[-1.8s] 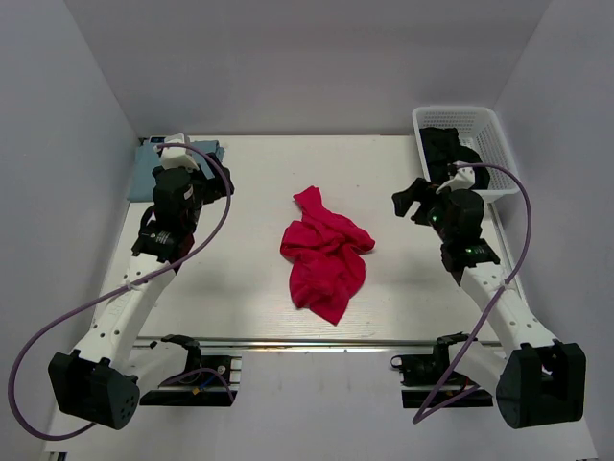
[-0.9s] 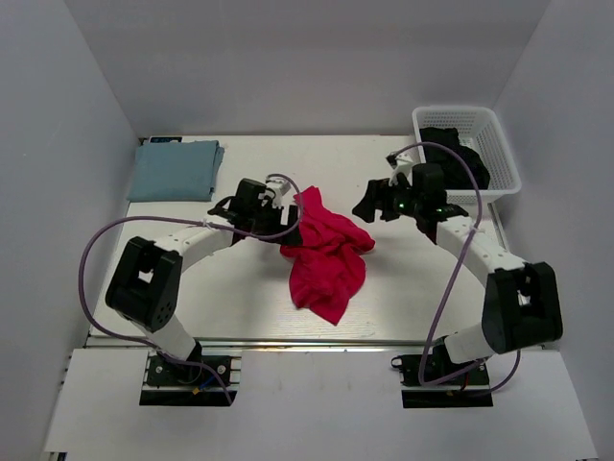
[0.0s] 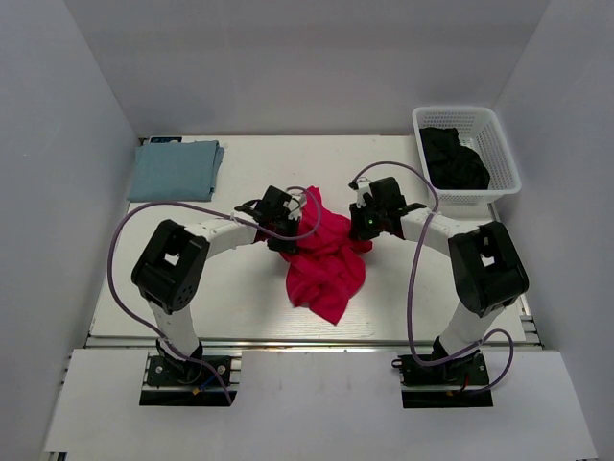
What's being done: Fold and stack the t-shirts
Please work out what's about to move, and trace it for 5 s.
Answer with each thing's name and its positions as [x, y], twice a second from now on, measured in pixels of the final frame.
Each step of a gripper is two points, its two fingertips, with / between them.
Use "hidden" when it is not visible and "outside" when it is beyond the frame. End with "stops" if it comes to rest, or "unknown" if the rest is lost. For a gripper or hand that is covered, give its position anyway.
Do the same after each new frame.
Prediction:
red t-shirt: [324, 256] [326, 246] [326, 221] [332, 188] [327, 178] [346, 201] [337, 215] [327, 199] stops
robot's left gripper: [296, 253]/[296, 253] [295, 218]/[295, 218] [239, 172]/[239, 172] [184, 164]/[184, 164] [159, 152]/[159, 152] [183, 143]/[183, 143] [234, 182]/[234, 182] [225, 166]/[232, 166] [215, 172]/[243, 171] [247, 188]/[273, 194] [246, 197]/[264, 203]
robot's right gripper: [350, 236]/[350, 235] [355, 205]/[355, 205] [404, 164]/[404, 164] [461, 141]/[461, 141] [495, 108]/[495, 108] [502, 99]/[502, 99] [414, 147]/[414, 147] [402, 122]/[402, 122] [369, 133]/[396, 125] [348, 182]/[374, 175] [352, 206]/[377, 200]

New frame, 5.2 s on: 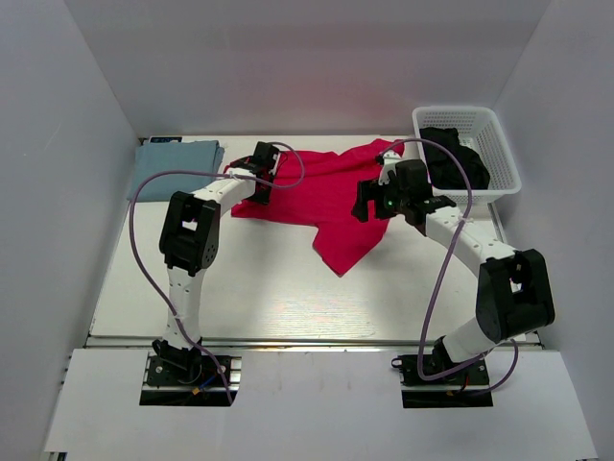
red t-shirt: [326, 196] [326, 196] [326, 196] [326, 196] [325, 195] [317, 187] [316, 171] [318, 170] [319, 192] [327, 214] [325, 236]
robot's left gripper: [250, 199]/[260, 201] [248, 195]/[264, 199] [258, 197]/[258, 197] [240, 193]/[240, 193] [226, 195]/[226, 195] [222, 190]/[222, 190] [205, 146]/[205, 146] [155, 102]/[155, 102] [109, 106]/[109, 106] [105, 132]/[105, 132] [121, 149]/[121, 149]
robot's right gripper: [353, 211]/[378, 205] [355, 224]/[380, 218] [350, 233]/[374, 225] [333, 262]/[355, 249] [336, 269]/[347, 261] [347, 237]/[347, 237] [409, 144]/[409, 144] [478, 78]/[478, 78] [549, 69]/[549, 69] [586, 129]/[586, 129] [534, 135]/[534, 135]

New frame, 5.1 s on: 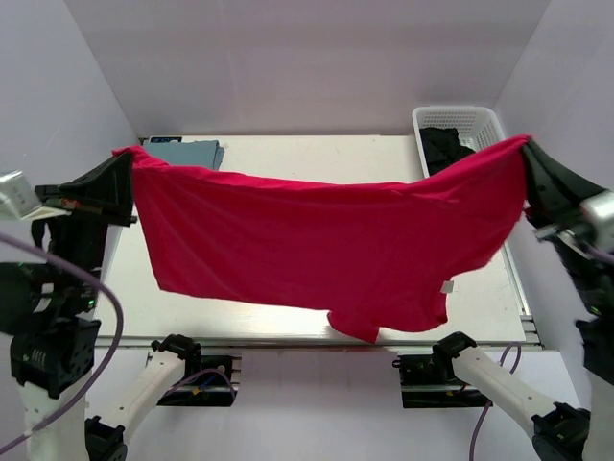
red t-shirt: [324, 240] [304, 248] [309, 237] [306, 231] [306, 228] [307, 226] [307, 226] [308, 225] [322, 221] stops
robot's left gripper: [128, 148]/[128, 148] [195, 159]/[195, 159] [208, 165]/[208, 165] [211, 149]/[211, 149] [220, 143]/[220, 143] [213, 137]/[240, 126] [230, 164]/[258, 158] [224, 222]/[253, 216] [220, 232]/[249, 224] [201, 264]/[229, 248] [210, 281]/[216, 277]
robot's right gripper: [518, 133]/[518, 133] [423, 130]/[423, 130] [398, 138]/[398, 138] [394, 128]/[394, 128] [387, 120]/[387, 120] [367, 128]/[393, 116] [360, 178]/[387, 172] [360, 251]/[385, 253] [383, 233]/[409, 239] [376, 222]/[403, 222] [383, 258]/[411, 259]

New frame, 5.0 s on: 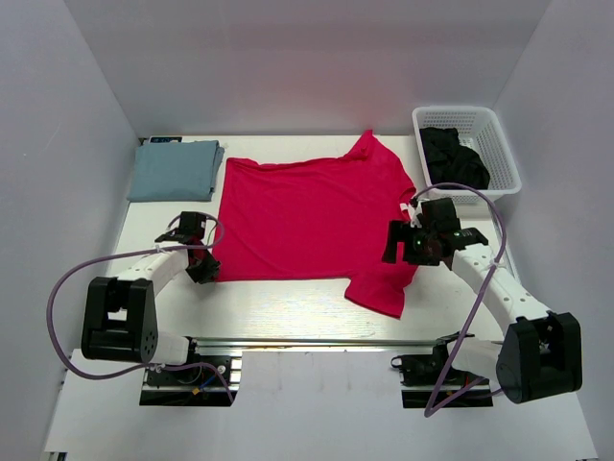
red t-shirt: [323, 220] [323, 220] [323, 220] [323, 220] [322, 221] [319, 216] [319, 206] [319, 200] stops
robot's left gripper: [212, 280]/[215, 277] [216, 278]/[216, 278] [218, 278]/[218, 278] [217, 282]/[217, 282] [218, 274]/[218, 274] [229, 238]/[229, 238] [220, 210]/[220, 210] [219, 204]/[219, 204] [207, 209]/[229, 191] [214, 207]/[238, 190] [229, 223]/[254, 209]
robot's right gripper: [384, 258]/[412, 260] [382, 303]/[410, 310] [387, 305]/[391, 307] [390, 304]/[390, 304] [383, 298]/[383, 298] [373, 241]/[373, 241] [377, 199]/[377, 199] [382, 184]/[382, 184] [363, 170]/[385, 173] [359, 193]/[382, 195] [369, 212]/[391, 219]

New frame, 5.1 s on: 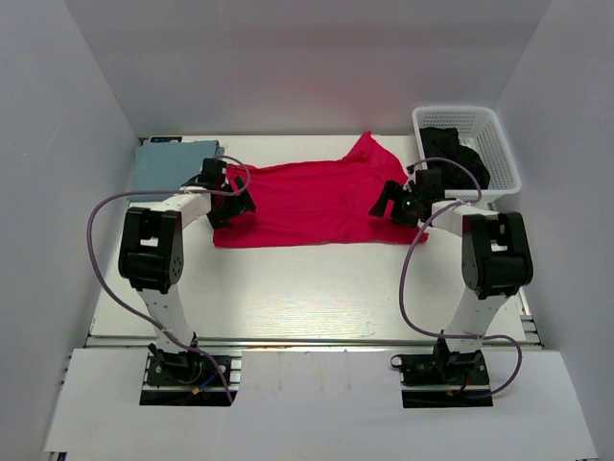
red t-shirt: [319, 199] [320, 223] [318, 241] [316, 251] [316, 251] [316, 251] [316, 251] [316, 251] [315, 254] [315, 260] [316, 266]
robot's left gripper: [228, 225]/[253, 212] [220, 239]/[246, 225] [210, 275]/[238, 261] [201, 212]/[227, 199] [200, 214]/[215, 206] [210, 210]/[219, 205] [212, 215]/[212, 215] [214, 210]/[214, 210] [211, 211]/[211, 211] [206, 219]/[206, 219] [203, 241]/[203, 241]
robot's right gripper: [372, 214]/[394, 221] [382, 230]/[403, 240] [377, 260]/[400, 266] [370, 195]/[394, 199] [361, 164]/[385, 167] [359, 171]/[383, 174] [363, 172]/[374, 173] [366, 174]/[366, 174] [383, 178]/[383, 178] [398, 204]/[398, 204] [408, 233]/[408, 233]

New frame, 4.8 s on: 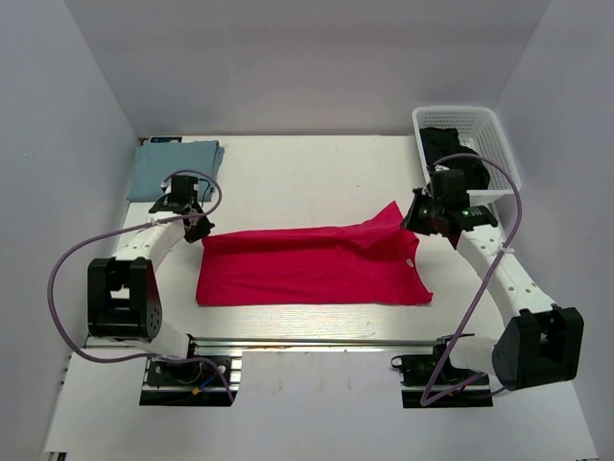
robot's left gripper: [204, 234]/[204, 234] [205, 257]/[205, 257] [196, 288]/[217, 273] [189, 266]/[215, 245] [204, 271]/[232, 255] [199, 297]/[216, 284] [207, 294]/[216, 287] [209, 271]/[209, 271] [205, 231]/[205, 231] [203, 215]/[203, 215] [195, 264]/[195, 264]
robot's right gripper: [403, 223]/[403, 223] [406, 257]/[406, 257] [399, 292]/[409, 298] [394, 245]/[413, 251] [371, 249]/[395, 256] [366, 259]/[389, 266] [365, 261]/[389, 268] [364, 260]/[387, 268] [364, 258]/[387, 266] stops

